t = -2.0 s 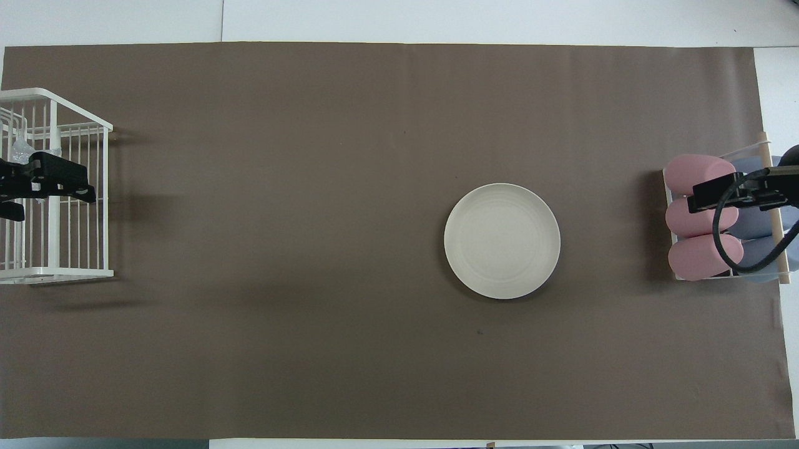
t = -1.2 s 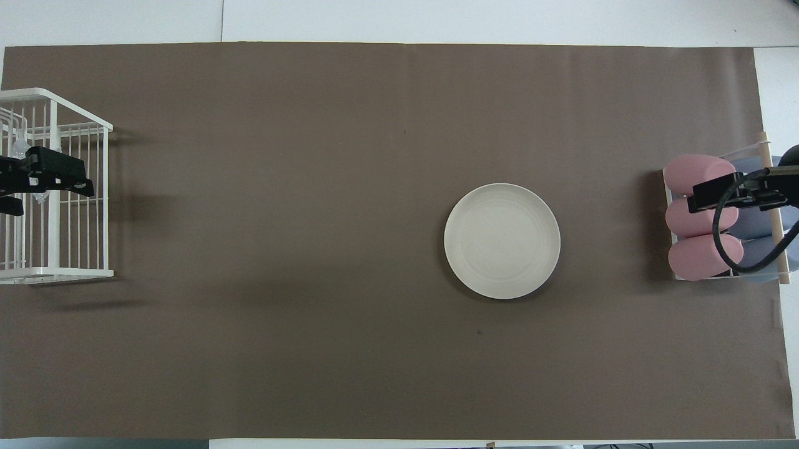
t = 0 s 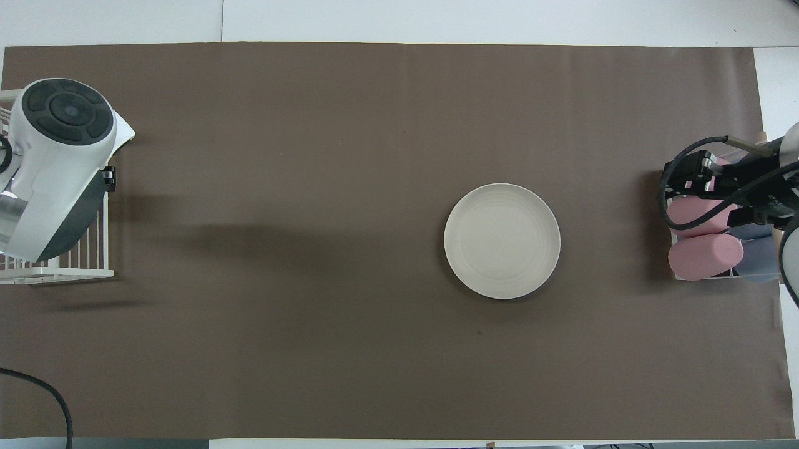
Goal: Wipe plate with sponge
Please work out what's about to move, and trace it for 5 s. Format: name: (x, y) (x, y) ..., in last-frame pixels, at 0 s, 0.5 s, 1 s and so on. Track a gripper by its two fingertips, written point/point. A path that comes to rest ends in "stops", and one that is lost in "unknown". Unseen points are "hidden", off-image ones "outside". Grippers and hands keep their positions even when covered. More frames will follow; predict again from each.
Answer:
silver mesh sponge: hidden hidden hidden hidden (10, 178) (80, 195) (153, 194) (231, 220) (304, 251) (332, 259) hidden
robot's left gripper: (81, 189)/(9, 186) (77, 175)/(11, 162) (62, 173)/(26, 166) (40, 165)/(34, 164) (7, 160)/(2, 160) (76, 183)/(72, 184) (136, 176)/(134, 178) (215, 208)/(215, 211) (293, 243)/(293, 245) (320, 249)/(320, 250) (322, 248)/(322, 250)
robot's right gripper: (730, 216)/(664, 193) (658, 237)/(602, 196) (603, 246)/(567, 189) (569, 253)/(540, 196) (530, 257)/(505, 201) (501, 262)/(478, 208) (489, 269)/(467, 214) (461, 267)/(447, 210) (418, 276)/(410, 218) (392, 281)/(384, 221) (373, 300)/(362, 239)

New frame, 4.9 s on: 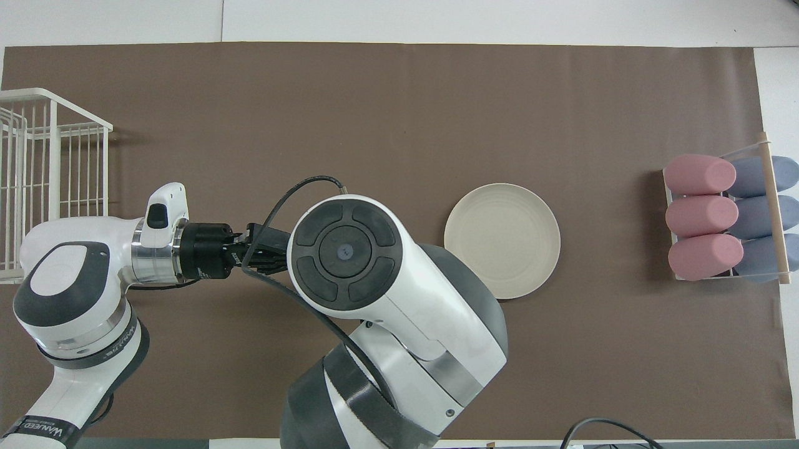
silver mesh sponge: hidden hidden hidden hidden hidden hidden hidden (385, 263) (411, 264) (449, 266) (483, 265)
robot's left gripper: (322, 248)/(322, 250) (322, 248)/(322, 250) (322, 248)/(322, 250) (322, 248)/(322, 250) (322, 248)/(322, 250) (322, 247)/(322, 250) (312, 238)/(315, 259) (304, 235)/(308, 258) (262, 234)/(253, 255) (203, 244)/(166, 257) (162, 240)/(117, 252)
robot's right gripper: (373, 300)/(363, 240) (362, 300)/(351, 240) (352, 284)/(343, 224) (347, 278)/(339, 224) (344, 266)/(340, 239) (343, 262)/(341, 244) (345, 262)/(342, 243) (381, 253)/(378, 246) (456, 238)/(451, 235) (476, 245)/(472, 243) (483, 253)/(478, 250)

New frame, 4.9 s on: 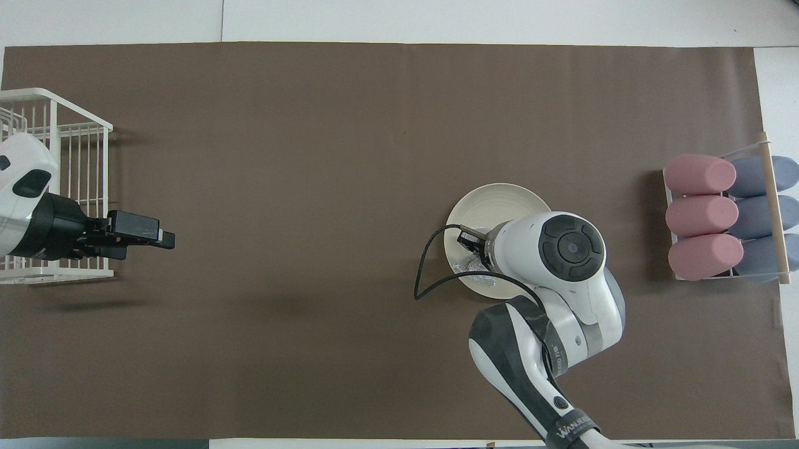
silver mesh sponge: (477, 267) (499, 260) (521, 253) (518, 252) (489, 260) (498, 257) (510, 254) (480, 262) (454, 258) (417, 249) (381, 249)
robot's left gripper: (170, 241)/(125, 252) (162, 240)/(117, 252) (162, 240)/(117, 252) (162, 240)/(117, 252) (162, 240)/(117, 252) (162, 240)/(117, 252) (162, 240)/(117, 252) (162, 240)/(117, 252) (162, 240)/(117, 252) (163, 240)/(118, 252) (180, 238)/(142, 253)
robot's right gripper: (483, 252)/(478, 250) (491, 257)/(486, 254) (505, 239)/(501, 237) (528, 232)/(523, 229) (481, 251)/(477, 248) (497, 243)/(494, 240) (521, 233)/(517, 230) (472, 254)/(469, 250) (468, 248)/(464, 244) (436, 234)/(434, 228) (384, 256)/(383, 249)

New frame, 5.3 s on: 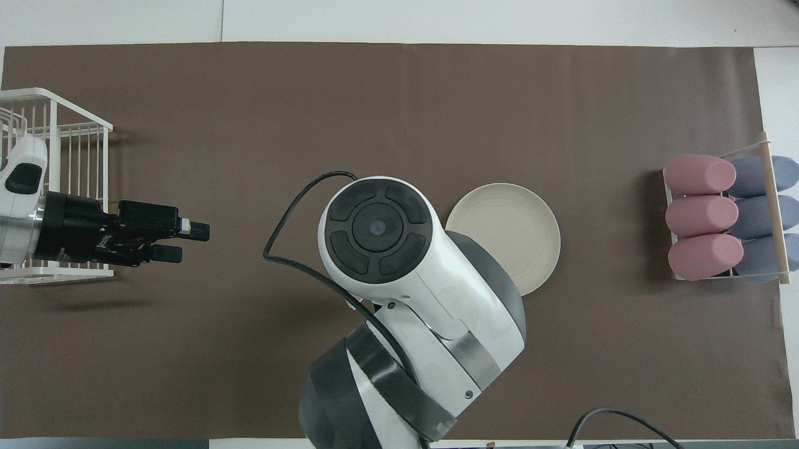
silver mesh sponge: hidden hidden hidden hidden hidden hidden hidden hidden (258, 247) (153, 242) (55, 218)
robot's left gripper: (205, 233)/(180, 254) (269, 251)/(261, 271) (341, 270)/(333, 290) (361, 272)/(354, 286) (360, 276)/(359, 278) (358, 275)/(358, 276) (356, 273)/(356, 275) (321, 257)/(320, 259) (256, 251)/(254, 253) (150, 245)/(146, 246) (49, 209)/(44, 209)
robot's right gripper: (380, 272)/(379, 266) (385, 276)/(383, 269) (384, 275)/(383, 269) (383, 274)/(381, 267) (382, 273)/(381, 267) (381, 272)/(379, 262) (397, 271)/(386, 228) (485, 223)/(449, 173) (644, 177)/(582, 148) (751, 190)/(681, 179) (735, 201)/(668, 203)

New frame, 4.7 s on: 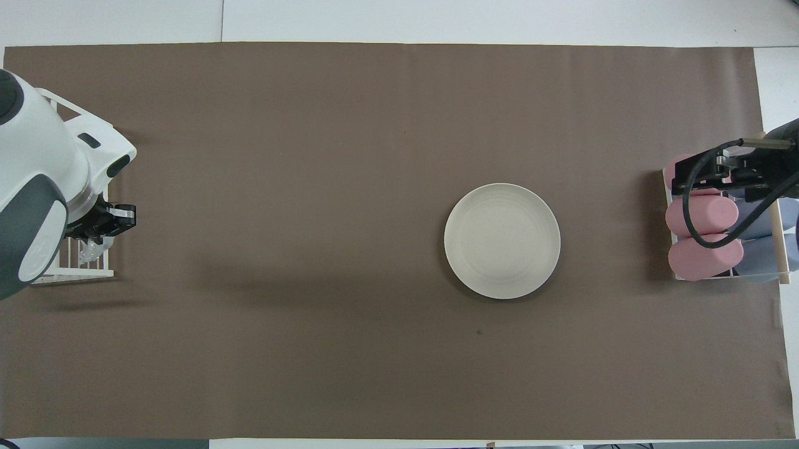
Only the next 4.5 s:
silver mesh sponge: (95, 243) (21, 197) (27, 169) (25, 166) (30, 167) hidden hidden (31, 157) (27, 149) (32, 150)
robot's left gripper: (99, 240)/(94, 240) (32, 194)/(27, 193) (34, 167)/(30, 166) (30, 164)/(26, 163) (47, 166)/(26, 163) (76, 165)/(14, 157) (85, 152)/(15, 162) (69, 152)/(4, 182) (92, 216)/(22, 236) (104, 200)/(37, 219)
robot's right gripper: (747, 192)/(678, 186) (738, 199)/(673, 205) (751, 192)/(684, 201) (750, 192)/(684, 202) (753, 195)/(686, 204) (771, 191)/(704, 200) (762, 190)/(696, 199) stops

